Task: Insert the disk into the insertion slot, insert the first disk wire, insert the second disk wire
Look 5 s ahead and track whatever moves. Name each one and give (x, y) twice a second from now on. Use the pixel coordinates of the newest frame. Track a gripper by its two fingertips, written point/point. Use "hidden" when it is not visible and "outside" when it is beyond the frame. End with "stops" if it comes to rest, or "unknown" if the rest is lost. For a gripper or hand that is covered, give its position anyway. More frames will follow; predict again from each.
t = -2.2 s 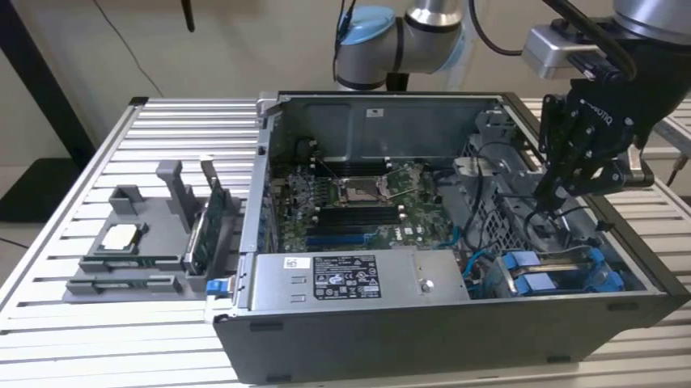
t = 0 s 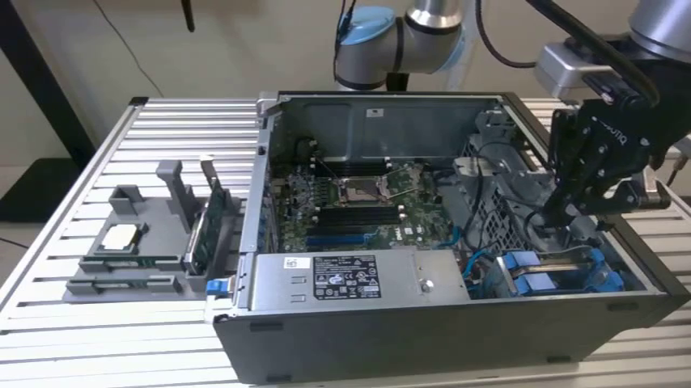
gripper: (552, 214)/(556, 221) (554, 219)/(559, 226) (557, 224)/(561, 230) (559, 228)/(563, 235) (563, 234)/(568, 241) (571, 238)/(576, 245) (577, 241)/(582, 248) stops

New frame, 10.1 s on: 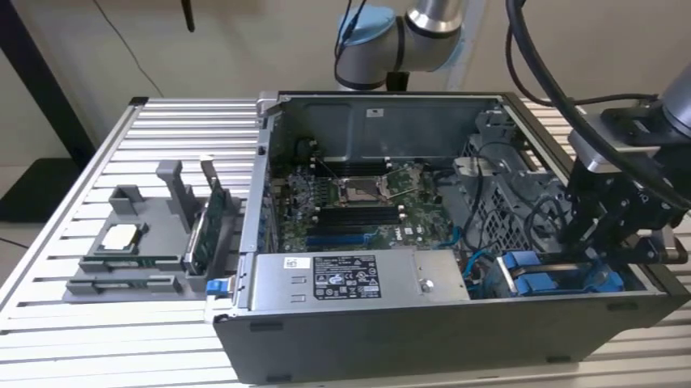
gripper: (566, 239)/(576, 257) (570, 233)/(581, 251) (574, 229)/(585, 246) (577, 225)/(588, 243) (578, 223)/(589, 241) (578, 223)/(589, 241) (578, 221)/(589, 239) (579, 219)/(590, 237) (581, 216)/(592, 234) (584, 214)/(595, 232) (589, 214)/(600, 231)

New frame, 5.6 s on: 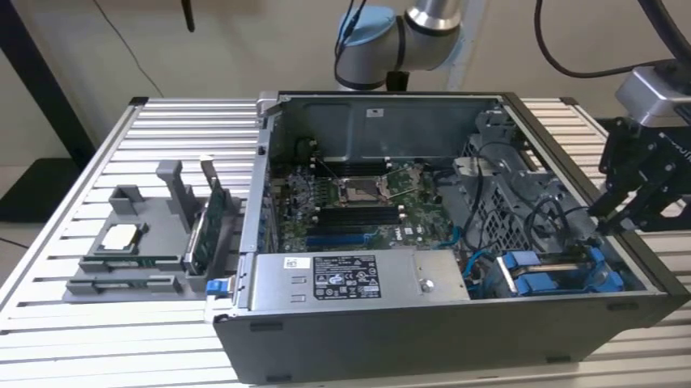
gripper: (596, 214)/(607, 231) (600, 213)/(612, 231) (602, 213)/(613, 230) (603, 213)/(614, 230) (602, 213)/(613, 228) (604, 215)/(610, 225) (605, 216)/(609, 224) (605, 218)/(608, 222) (606, 217)/(609, 222) (608, 215)/(610, 220) (609, 213)/(612, 217)

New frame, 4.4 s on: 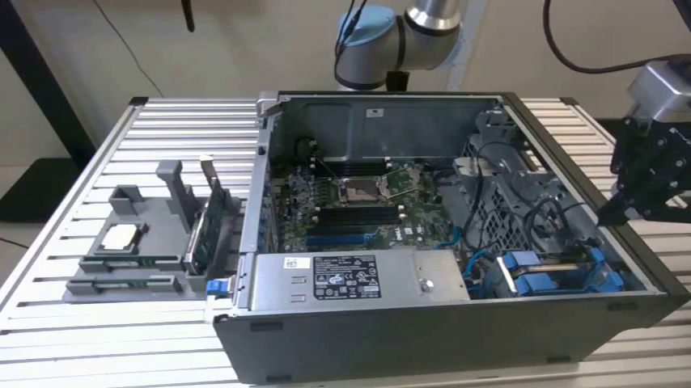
black disk cable with connector: (575, 205) (575, 203) (575, 202) (575, 200) (575, 198) (575, 196) (575, 194) (572, 194) (569, 193) (564, 193) (558, 193)
gripper: (607, 216)/(610, 220) (609, 213)/(612, 217) (610, 211)/(613, 215) (611, 208)/(614, 213) (613, 205)/(616, 209) (614, 202)/(617, 206) (613, 200)/(616, 204) (609, 199)/(612, 203) (604, 199)/(607, 203) (599, 199)/(602, 204) (591, 199)/(594, 204)

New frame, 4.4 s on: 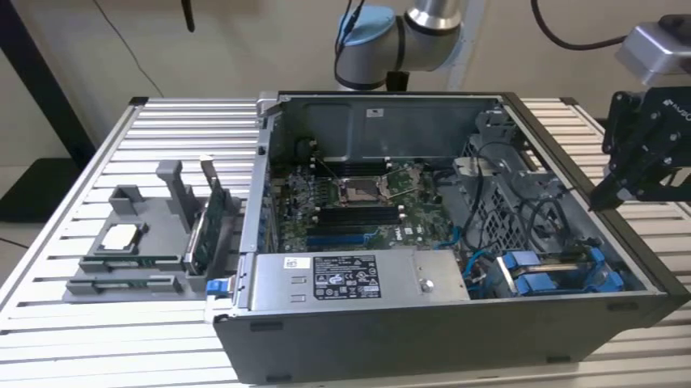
black disk cable with connector: (565, 193) (559, 193) (553, 193) (547, 193) (543, 196) (538, 199) (533, 202) (531, 204) (530, 206) stops
gripper: (600, 199)/(603, 204) (593, 199)/(596, 204) (584, 200)/(586, 204) (574, 200)/(576, 205) (563, 201)/(566, 205) (555, 201)/(557, 206) (552, 205)/(555, 210) (550, 210)/(552, 214) (549, 212)/(552, 217) (549, 216)/(551, 221) (549, 219)/(551, 224)

